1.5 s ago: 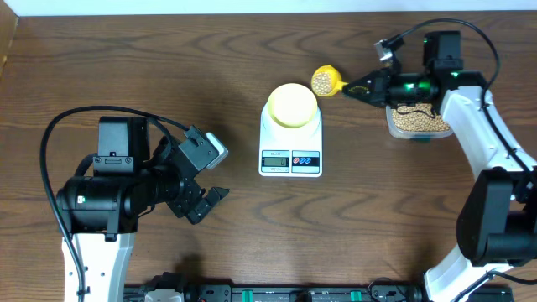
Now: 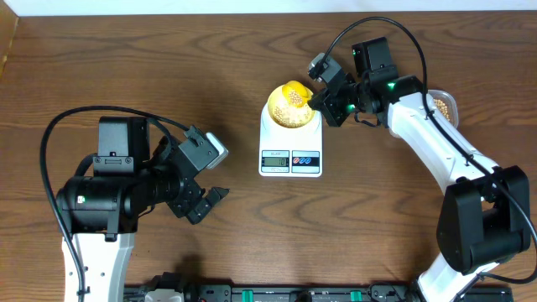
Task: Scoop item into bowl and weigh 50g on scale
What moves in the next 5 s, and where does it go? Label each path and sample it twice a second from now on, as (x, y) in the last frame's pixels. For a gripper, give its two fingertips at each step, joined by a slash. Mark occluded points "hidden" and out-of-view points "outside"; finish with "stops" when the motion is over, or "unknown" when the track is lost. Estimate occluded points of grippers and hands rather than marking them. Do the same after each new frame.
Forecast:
yellow plastic scoop: (299, 95) (300, 91) (301, 88) (296, 90) (367, 52) (425, 96) hidden (413, 115) (421, 113) (438, 112) (440, 106)
robot's right gripper: (311, 103)/(311, 103) (307, 105)/(307, 105) (312, 98)/(312, 98) (308, 99)/(308, 99) (371, 69)/(371, 69) (431, 107)/(431, 107) (424, 121)/(424, 121) (416, 123)/(416, 123) (426, 128)/(426, 128) (443, 127)/(443, 127) (450, 124)/(450, 124)

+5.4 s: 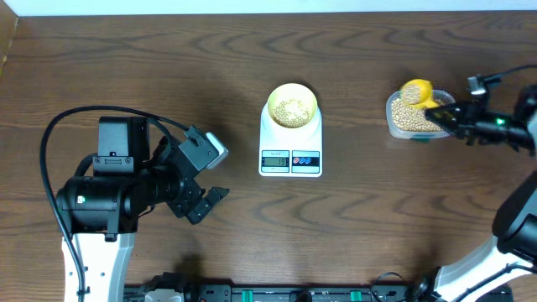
yellow plastic scoop: (420, 96) (355, 87) (315, 86) (312, 85) (312, 80) (308, 83) (303, 87) (300, 90) (298, 91) stops
robot's right gripper: (431, 114)/(431, 114) (366, 103)/(366, 103) (325, 104)/(325, 104) (323, 103)/(323, 103) (322, 96)/(322, 96) (321, 99)/(321, 99) (317, 103)/(317, 103) (315, 106)/(315, 106) (315, 106)/(315, 106) (310, 109)/(310, 109) (311, 108)/(311, 108)

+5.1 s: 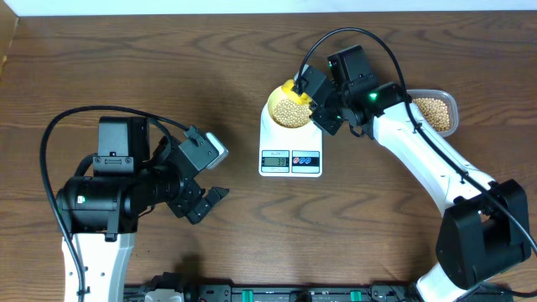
yellow plastic scoop: (295, 92) hidden hidden hidden hidden hidden hidden hidden hidden (419, 118) (429, 114)
robot's right gripper: (313, 108)/(313, 108) (340, 84)/(340, 84) (422, 111)/(422, 111) (435, 124)/(435, 124) (446, 120)/(446, 120) (442, 122)/(442, 122) (442, 135)/(442, 135) (422, 135)/(422, 135) (408, 135)/(408, 135) (417, 136)/(417, 136) (430, 132)/(430, 132)

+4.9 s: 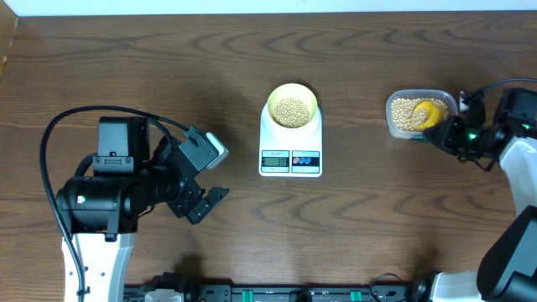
yellow plastic scoop: (426, 116) (441, 109) (421, 100) (358, 83) (342, 85) (326, 87) (310, 89) (308, 90) (308, 89) (307, 88) (306, 85)
robot's right gripper: (426, 133)/(426, 133) (442, 127)/(442, 127) (426, 119)/(426, 119) (368, 102)/(368, 102) (337, 105)/(337, 105) (324, 108)/(324, 108) (320, 109)/(320, 109) (318, 110)/(318, 110) (318, 110)/(318, 110) (322, 104)/(322, 104) (317, 105)/(317, 105)

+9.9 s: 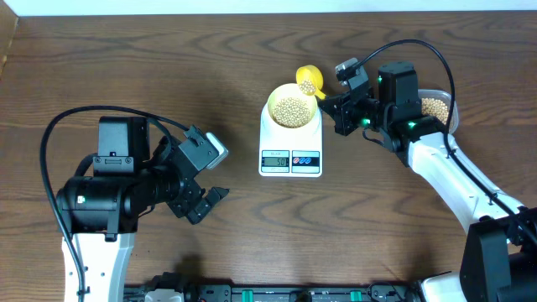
yellow plastic scoop: (311, 82) (311, 82) (332, 74) (364, 74) (412, 87) (436, 96) (444, 99) hidden (383, 183) (370, 197) (372, 191)
robot's right gripper: (322, 103)/(322, 103) (322, 102)/(322, 102) (328, 98)/(328, 98) (368, 92)/(368, 92) (413, 107)/(413, 107) (448, 121)/(448, 121) (448, 119)/(448, 119) (450, 113)/(450, 113) (393, 202)/(393, 202) (374, 223)/(376, 224) (379, 201)/(381, 201)

